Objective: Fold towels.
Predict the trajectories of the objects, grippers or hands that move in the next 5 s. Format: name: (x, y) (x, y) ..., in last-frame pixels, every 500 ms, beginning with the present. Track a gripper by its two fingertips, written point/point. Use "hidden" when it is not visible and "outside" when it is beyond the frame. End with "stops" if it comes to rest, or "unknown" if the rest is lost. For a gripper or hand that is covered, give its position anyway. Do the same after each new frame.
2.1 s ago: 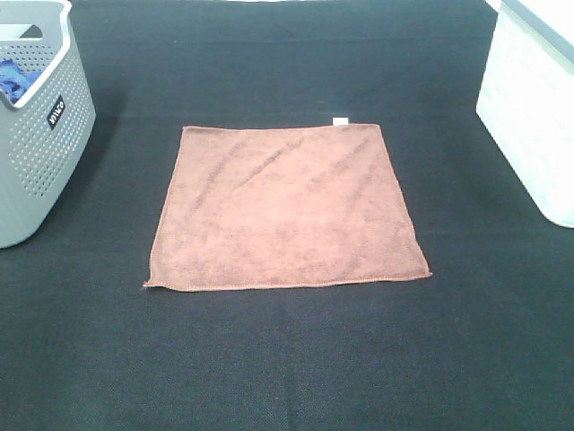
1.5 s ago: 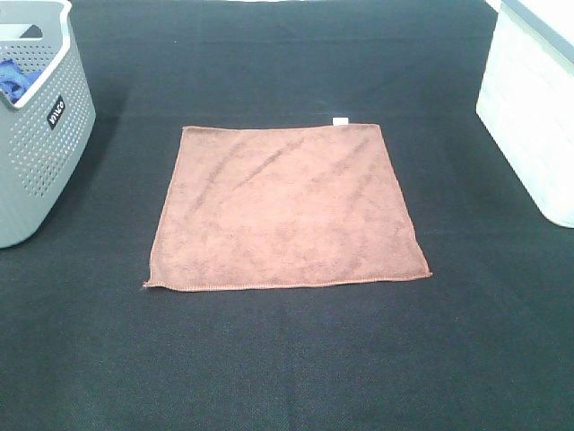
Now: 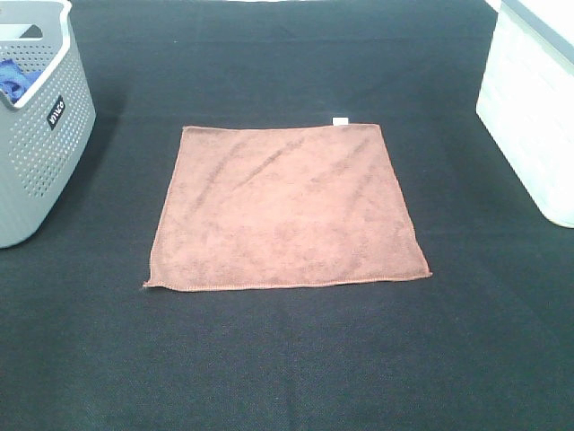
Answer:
left black gripper: outside outside outside outside outside outside outside (139, 252)/(104, 276) (146, 251)/(112, 274) (159, 248)/(128, 270) (196, 251)/(161, 271)
right black gripper: outside outside outside outside outside outside outside (439, 246)/(486, 267) (433, 245)/(478, 266) (420, 244)/(462, 264) (380, 239)/(422, 256)

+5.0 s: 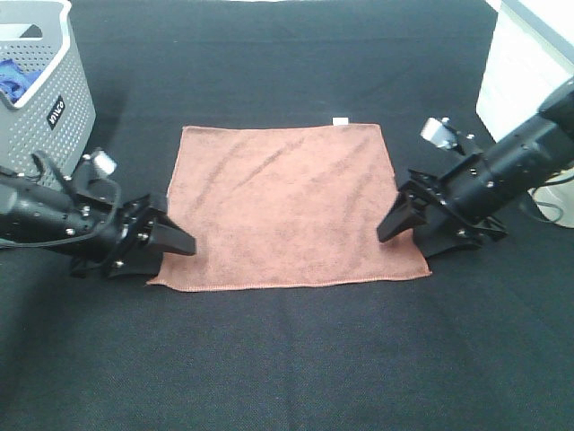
orange-brown towel: (285, 211) (286, 211) (284, 211) (281, 220) (277, 217) (276, 189) (273, 176) (272, 177) (273, 182) stops
left black gripper: (196, 251)/(161, 271) (185, 267)/(182, 271) (178, 280)/(174, 286) (164, 279)/(160, 283) (157, 254)/(153, 258) (160, 176)/(157, 181) (165, 144)/(163, 148) (172, 148)/(169, 152) (180, 160)/(176, 164) (175, 169)/(172, 172) (178, 176)/(160, 183)
right black gripper: (380, 239)/(422, 256) (393, 253)/(397, 258) (390, 265)/(394, 269) (404, 260)/(407, 265) (406, 227)/(409, 232) (400, 154)/(404, 158) (387, 134)/(390, 137) (382, 141)/(400, 147) (382, 153)/(419, 161) (389, 173)/(439, 182) (390, 174)/(440, 182)

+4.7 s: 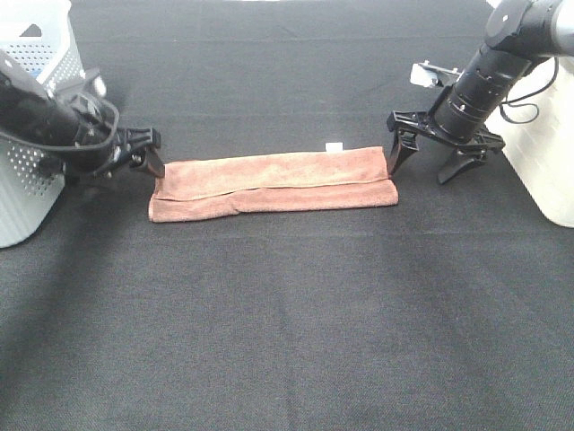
orange-brown towel: (274, 184) (274, 184) (270, 181) (244, 168) (242, 163) (276, 172) (280, 174) (284, 176) stops
left black gripper: (164, 173)/(161, 177) (191, 178)/(159, 189) (184, 172)/(178, 176) (161, 126)/(157, 130) (191, 99)/(186, 103) (282, 119)/(278, 124) (305, 127)/(296, 132) (327, 135)/(315, 140) (306, 108)/(281, 123) (283, 85)/(249, 110) (269, 89)/(239, 115)
right black gripper: (390, 174)/(439, 182) (390, 173)/(440, 181) (390, 171)/(441, 179) (390, 171)/(441, 179) (390, 172)/(441, 180) (390, 172)/(441, 181) (391, 173)/(442, 181) (391, 173)/(442, 181) (366, 150)/(415, 169) (328, 129)/(372, 158) (259, 130)/(296, 157)

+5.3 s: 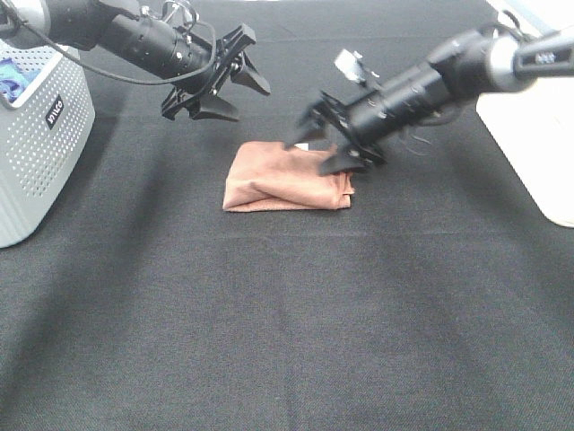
left black gripper: (270, 92)/(239, 119) (270, 89)/(237, 116) (244, 32)/(206, 45) (120, 46)/(87, 56) (30, 57)/(0, 65) outside outside outside outside outside outside
right black gripper: (285, 146)/(319, 172) (323, 144)/(358, 164) (364, 99)/(408, 113) (424, 87)/(488, 86) (468, 78)/(546, 66) outside outside outside outside outside outside

